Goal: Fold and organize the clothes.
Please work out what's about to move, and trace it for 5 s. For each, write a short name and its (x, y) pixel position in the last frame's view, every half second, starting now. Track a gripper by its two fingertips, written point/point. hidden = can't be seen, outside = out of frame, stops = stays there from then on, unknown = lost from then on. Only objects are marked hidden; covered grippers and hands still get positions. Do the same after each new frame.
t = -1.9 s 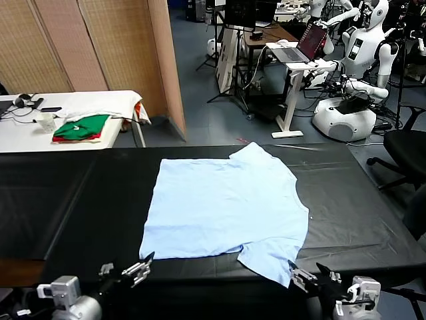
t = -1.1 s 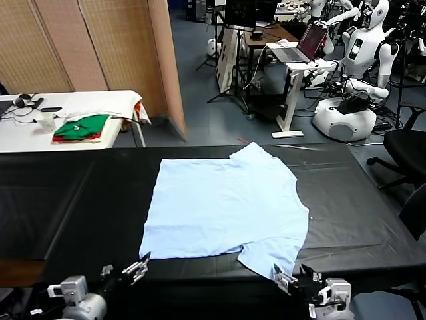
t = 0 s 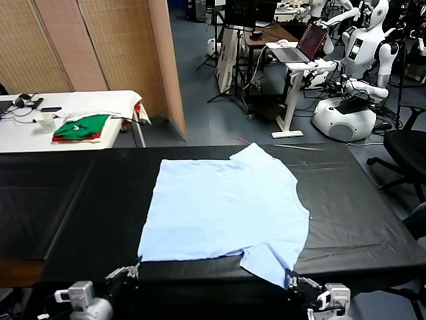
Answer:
light blue T-shirt: (227, 212) (226, 216) (225, 204) (225, 199) (225, 198) (225, 198) (225, 198) (224, 200) (221, 208) (216, 217) (214, 221)
robot's left gripper: (140, 256)/(142, 256) (132, 255)/(134, 255) (139, 218)/(142, 218) (154, 208)/(156, 208) (158, 202)/(161, 203) (141, 212)/(166, 213) (142, 225)/(167, 226) (153, 229)/(156, 229) (134, 234)/(137, 235) (124, 254)/(137, 254) (119, 243)/(148, 242)
robot's right gripper: (293, 268)/(290, 268) (290, 227)/(288, 227) (285, 200)/(282, 200) (284, 196)/(282, 196) (288, 205)/(271, 207) (314, 222)/(288, 224) (313, 226)/(291, 228) (305, 233)/(302, 233) (301, 248)/(299, 248) (307, 245)/(285, 249) (306, 202)/(279, 206)

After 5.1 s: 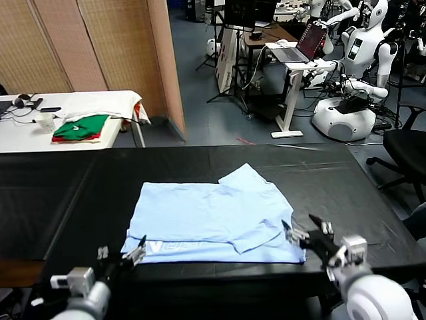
light blue T-shirt: (214, 221) (214, 221) (214, 221) (214, 221) (214, 221) (214, 220) (214, 221) (214, 224) (214, 231) (214, 236) (214, 236)
robot's left gripper: (122, 231)/(151, 230) (137, 192)/(161, 191) (143, 181)/(164, 181) (139, 184)/(160, 183) (144, 185)/(156, 184) (148, 181)/(150, 181) (146, 182)/(148, 182) (140, 189)/(142, 189) (131, 206)/(134, 206) (131, 225)/(134, 225) (123, 226)/(140, 228)
robot's right gripper: (301, 191)/(276, 194) (285, 172)/(263, 175) (277, 170)/(256, 172) (272, 173)/(251, 176) (262, 174)/(259, 175) (260, 164)/(258, 164) (273, 172)/(271, 172) (284, 183)/(282, 183) (284, 210)/(281, 211) (282, 225)/(280, 226) (289, 216)/(265, 224)

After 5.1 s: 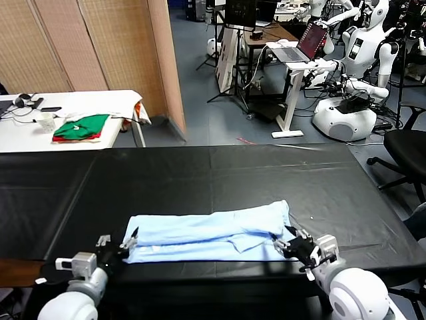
light blue T-shirt: (214, 236) (214, 236) (214, 236) (213, 234) (212, 232) (211, 230) (210, 230) (209, 230) (198, 230) (160, 229) (179, 229)
robot's left gripper: (120, 225)/(143, 226) (126, 211)/(152, 212) (127, 217)/(152, 217) (143, 214)/(146, 214) (139, 206)/(142, 207) (114, 207)/(140, 207) (119, 226)/(144, 224) (138, 228)/(143, 228) (123, 222)/(127, 222) (81, 218)/(85, 218) (142, 216)/(145, 216)
robot's right gripper: (292, 210)/(266, 218) (298, 195)/(273, 199) (297, 200)/(276, 201) (288, 201)/(285, 201) (288, 197)/(277, 197) (305, 191)/(279, 193) (306, 193)/(278, 195) (303, 190)/(276, 193) (303, 193)/(276, 196) (301, 198)/(274, 200) (314, 208)/(286, 210)

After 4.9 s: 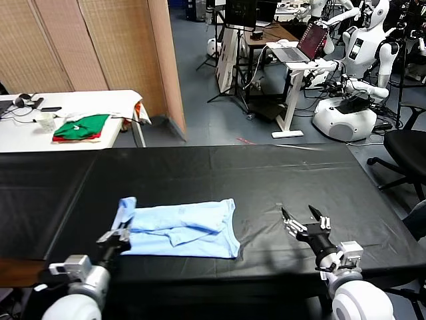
light blue T-shirt: (176, 229) (187, 228) (193, 228) (195, 229) (195, 229) (196, 229) (198, 228) (198, 228) (198, 228) (196, 228) (160, 224)
robot's left gripper: (128, 217)/(132, 216) (186, 213)/(189, 213) (209, 214)/(212, 214) (218, 214)/(221, 215) (211, 210)/(235, 210) (159, 201)/(185, 203) (147, 206)/(173, 206) (148, 219)/(171, 215) (154, 224)/(174, 218) (162, 221)/(167, 219) (139, 211)/(142, 211)
robot's right gripper: (312, 205)/(284, 207) (318, 214)/(290, 215) (316, 214)/(287, 215) (311, 214)/(283, 215) (283, 211)/(257, 216) (248, 206)/(225, 217) (253, 195)/(228, 202) (278, 187)/(252, 191) (281, 186)/(254, 190) (281, 187)/(254, 191) (285, 190)/(258, 193)

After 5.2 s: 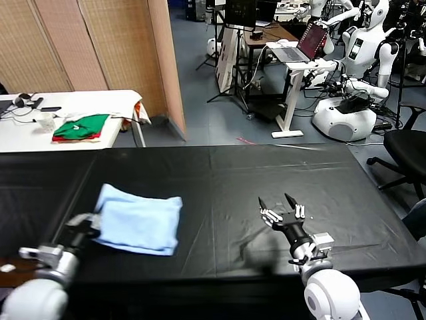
light blue T-shirt: (137, 222) (75, 210) (124, 217) (150, 221) (158, 223) (167, 225) (183, 225) (205, 223) stops
robot's left gripper: (113, 203)/(116, 204) (58, 180)/(63, 181) (148, 200)/(151, 200) (194, 205)/(209, 207) (165, 189)/(192, 192) (145, 193)/(173, 196) (138, 195)/(167, 197) (135, 198)/(165, 200) (122, 215)/(151, 215) (119, 239)/(150, 240) (119, 247)/(149, 247)
robot's right gripper: (285, 192)/(258, 195) (283, 197)/(256, 200) (281, 200)/(254, 204) (264, 210)/(239, 214) (230, 221)/(207, 224) (206, 227)/(197, 228) (234, 224)/(231, 224) (267, 216)/(245, 220) (290, 210)/(263, 215) (325, 238)/(290, 241) (329, 259)/(293, 259)

